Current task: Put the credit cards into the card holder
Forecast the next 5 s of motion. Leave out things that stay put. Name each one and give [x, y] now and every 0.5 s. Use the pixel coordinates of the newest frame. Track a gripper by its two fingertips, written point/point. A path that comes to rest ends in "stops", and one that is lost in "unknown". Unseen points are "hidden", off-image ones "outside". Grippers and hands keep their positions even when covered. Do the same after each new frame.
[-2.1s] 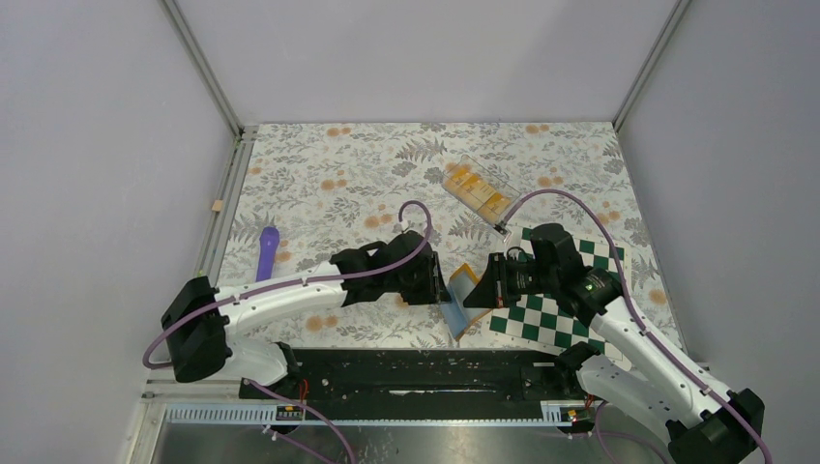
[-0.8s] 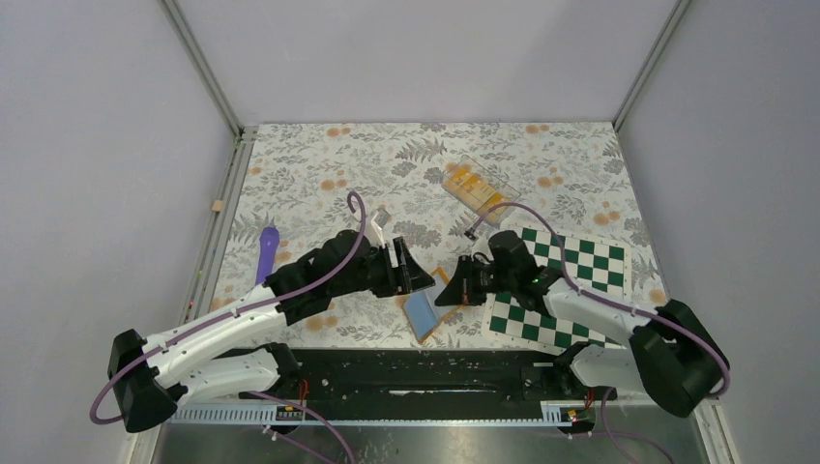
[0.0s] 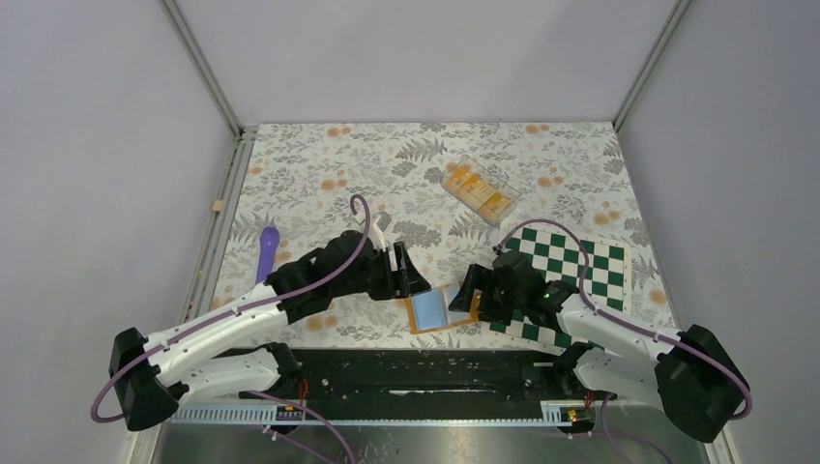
clear plastic card box: [478, 194] [478, 194] [478, 194] [478, 194] [478, 194] [475, 197] [466, 205] [425, 235] [402, 252] stops
orange credit card: [491, 204] [491, 204] [491, 204] [491, 204] [491, 204] [488, 207] [481, 214] [442, 241] [420, 256] stops
robot's left gripper: [409, 287]/[429, 285] [403, 291]/[425, 289] [403, 297]/[426, 295] [404, 294]/[427, 292] [404, 294]/[428, 293] [405, 297]/[428, 295] [404, 298]/[427, 298] [400, 300]/[424, 299] [401, 287]/[422, 284] [405, 256]/[414, 253] [410, 262]/[417, 260]
robot's right gripper: [450, 307]/[477, 316] [464, 297]/[472, 298] [458, 310]/[458, 310] [452, 298]/[467, 300] [488, 212]/[513, 226] [501, 202]/[513, 209] [504, 212]/[505, 213] [457, 228]/[457, 228] [433, 258]/[444, 258] [431, 253]/[451, 257] [432, 254]/[437, 256]

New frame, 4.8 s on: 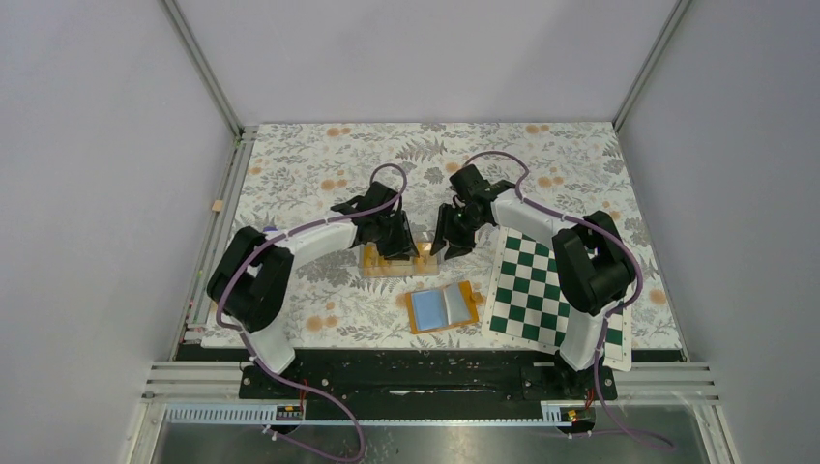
orange credit card: [418, 258] [414, 258] [414, 258] [414, 258] [414, 258] [414, 258] [414, 255] [412, 241] [410, 230] [414, 243] [418, 255]
robot's left gripper: [410, 256]/[417, 254] [413, 262]/[418, 261] [413, 261]/[414, 261] [413, 261]/[413, 261] [413, 258]/[414, 258] [418, 254]/[419, 254] [423, 253]/[425, 252] [421, 254]/[421, 254] [404, 226]/[405, 226] [406, 262]/[407, 261] [411, 259]/[411, 259]
robot's right gripper: [432, 253]/[444, 257] [433, 257]/[436, 257] [433, 257]/[435, 258] [433, 258]/[435, 258] [433, 258]/[434, 259] [432, 258]/[433, 259] [431, 259]/[432, 259] [424, 249]/[445, 255] [442, 232]/[466, 239] [438, 258]/[448, 268] [421, 254]/[424, 260]

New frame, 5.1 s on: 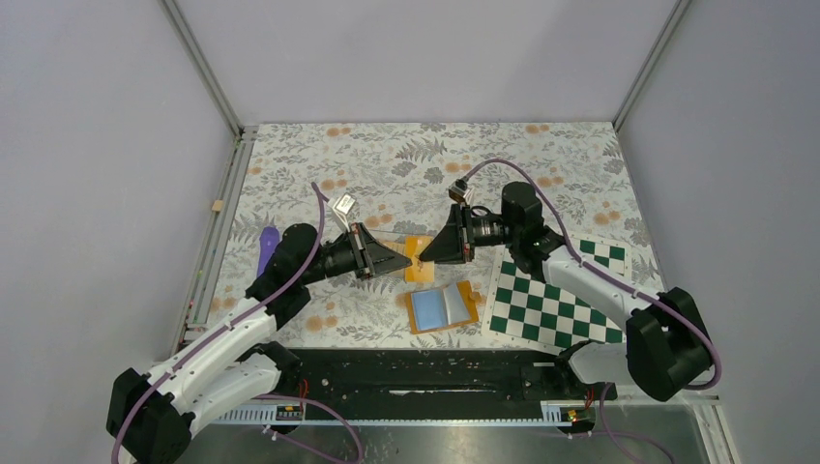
clear plastic card box: [395, 255] [395, 255] [395, 255] [397, 241] [398, 226] [398, 219] stops
orange credit card: [419, 259] [439, 278] [456, 295] [465, 302] [467, 302] [464, 301] [458, 297] [462, 298] [466, 301] [468, 296] [466, 293]
robot's left gripper: [411, 260]/[411, 260] [397, 275]/[404, 272] [394, 288]/[399, 288] [398, 273]/[402, 273] [402, 247]/[409, 247] [396, 301]/[411, 297] [407, 305]/[418, 301] [420, 304]/[429, 303] stops
robot's right gripper: [419, 258]/[420, 259] [429, 276]/[429, 276] [460, 296]/[460, 296] [466, 301]/[466, 301] [471, 304]/[471, 304] [458, 297]/[458, 297] [457, 295]/[457, 295] [461, 296]/[461, 296] [466, 300]/[466, 300] [468, 296]/[468, 296] [465, 290]/[465, 290]

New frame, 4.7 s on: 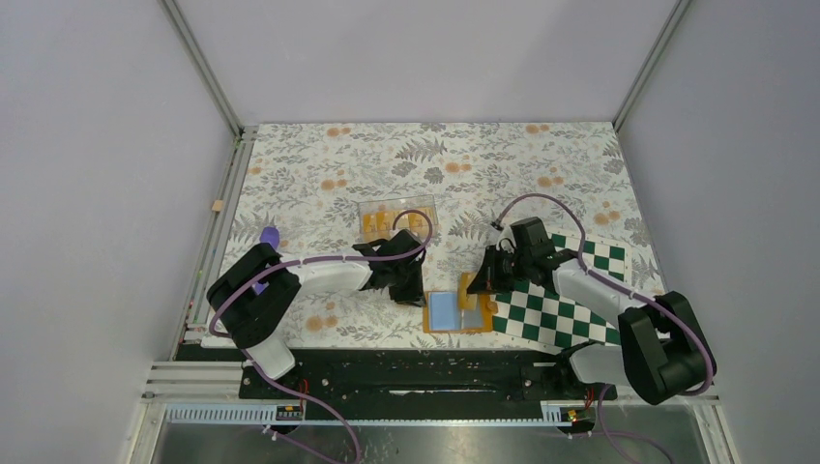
orange credit card: [469, 291] [464, 295] [461, 301] [461, 304] [458, 298] [459, 292] [461, 292] [462, 300] [463, 309] [461, 313] [457, 313]
robot's right gripper: [469, 290]/[469, 290] [464, 294]/[464, 294] [461, 299]/[461, 299] [462, 302]/[462, 302] [457, 294]/[457, 294] [462, 295]/[462, 295] [463, 286]/[463, 286] [463, 299]/[463, 299] [464, 308]/[464, 308] [460, 313]/[460, 313] [456, 312]/[456, 312]

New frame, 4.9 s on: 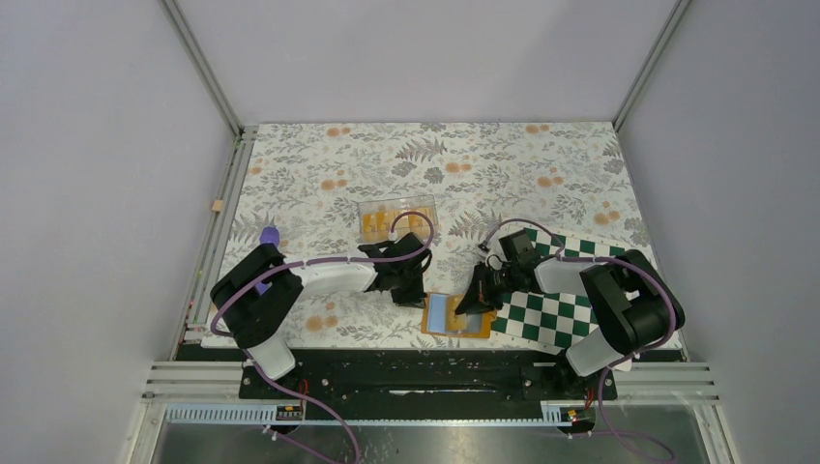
orange card holder with blue sleeves: [456, 315] [456, 315] [457, 314] [454, 316] [450, 318] [444, 317] [442, 315] [442, 318] stops
orange credit card: [457, 313] [454, 313] [455, 313] [449, 314] [442, 316] [436, 316] [432, 315] stops
robot's left gripper: [420, 308]/[421, 308] [420, 309]/[421, 308] [420, 309]/[421, 308] [420, 309]/[421, 309] [419, 308]/[420, 308] [412, 309]/[413, 308] [402, 313]/[404, 313] stops
robot's right gripper: [456, 312]/[456, 312] [454, 312]/[454, 312] [448, 308]/[462, 311] [449, 312]/[456, 314] [445, 315]/[449, 317] [439, 313]/[442, 314] [431, 303]/[441, 307] [436, 313]/[442, 314] [429, 319]/[434, 320] [438, 321]/[449, 322] [432, 323]/[437, 323]

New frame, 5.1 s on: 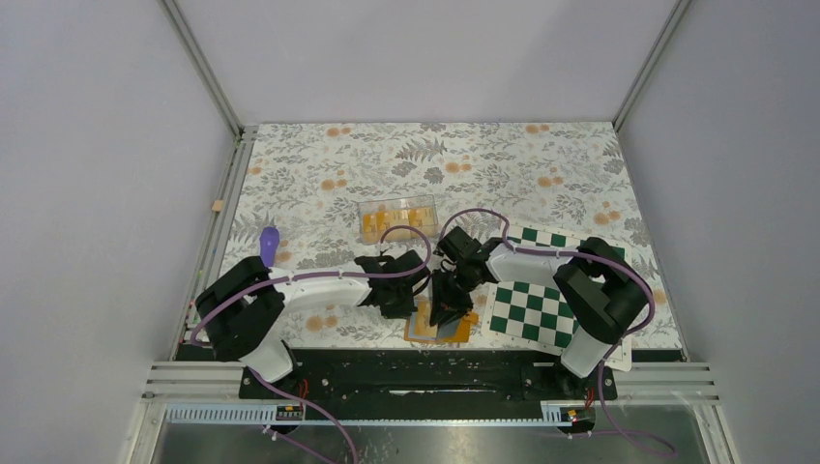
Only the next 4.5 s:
orange card holder with blue sleeves: [438, 322] [439, 323] [439, 323] [438, 323] [438, 323] [438, 323] [430, 320] stops
robot's left gripper: [405, 318]/[406, 318] [379, 326]/[401, 324] [396, 337]/[415, 334] [417, 329]/[430, 324] [413, 329]/[426, 325] [423, 324]/[427, 322] [414, 319]/[415, 319] [410, 317]/[416, 317] [429, 322]/[443, 321] [443, 327]/[464, 327]
robot's right gripper: [430, 324]/[436, 324] [428, 324]/[440, 324] [441, 326]/[441, 326] [442, 330]/[442, 330] [441, 330]/[441, 330] [441, 331]/[441, 331] [440, 327]/[442, 327] [442, 329]/[444, 329] [455, 313]/[457, 314] [465, 306]/[470, 307]

